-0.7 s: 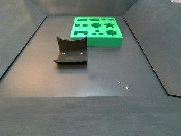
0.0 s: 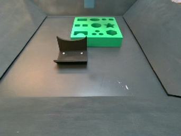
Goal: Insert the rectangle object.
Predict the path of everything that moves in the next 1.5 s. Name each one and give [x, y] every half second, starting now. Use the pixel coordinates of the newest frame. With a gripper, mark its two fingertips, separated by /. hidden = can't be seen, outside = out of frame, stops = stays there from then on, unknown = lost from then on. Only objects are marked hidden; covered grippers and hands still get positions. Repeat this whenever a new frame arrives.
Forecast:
blue rectangular block: [89, 2] [84, 9] [82, 11] [81, 16]
robot gripper: outside [78, 7]/[90, 7] [76, 9]/[88, 9] [76, 15]/[86, 15]

